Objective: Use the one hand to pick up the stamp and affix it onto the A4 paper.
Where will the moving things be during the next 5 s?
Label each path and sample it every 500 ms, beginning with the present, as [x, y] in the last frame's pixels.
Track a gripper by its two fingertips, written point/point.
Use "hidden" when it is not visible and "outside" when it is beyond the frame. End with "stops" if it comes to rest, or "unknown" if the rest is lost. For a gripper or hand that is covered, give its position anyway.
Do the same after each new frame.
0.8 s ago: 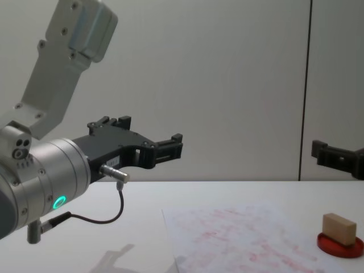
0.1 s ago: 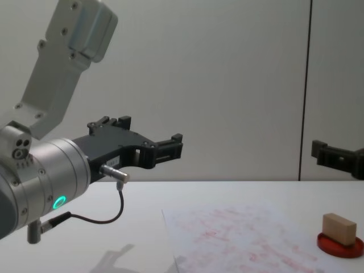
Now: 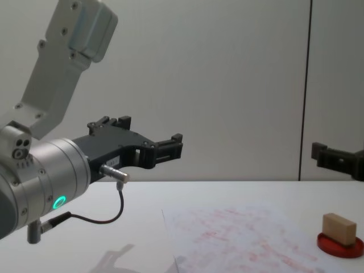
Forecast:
wooden block stamp: [339, 229] [339, 229] [339, 229] [339, 229] [340, 229] [330, 219] [302, 219] [269, 230] [255, 246] [256, 246] [261, 232]
robot's right gripper: [312, 150]/[362, 141] [310, 183]/[356, 174] [311, 213]/[356, 204] [314, 229]/[352, 221] [324, 233]/[343, 228] [325, 222]/[335, 219] [291, 219]/[300, 215] [256, 233]/[265, 229] [243, 252]/[252, 248] [240, 264]/[249, 259] [240, 262]/[248, 257]

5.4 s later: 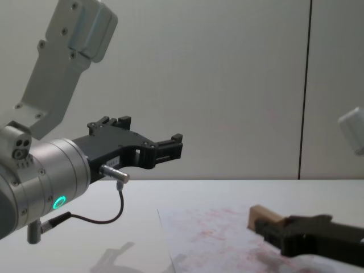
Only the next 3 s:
wooden block stamp: [266, 222] [296, 206] [321, 212] [329, 219] [336, 226] [333, 226] [333, 227]
robot's right gripper: [257, 225]/[266, 221] [290, 205]/[298, 202] [311, 215]/[320, 212] [322, 225]/[330, 222] [326, 231]/[335, 228] [318, 235]/[345, 224] [308, 207]/[347, 192]

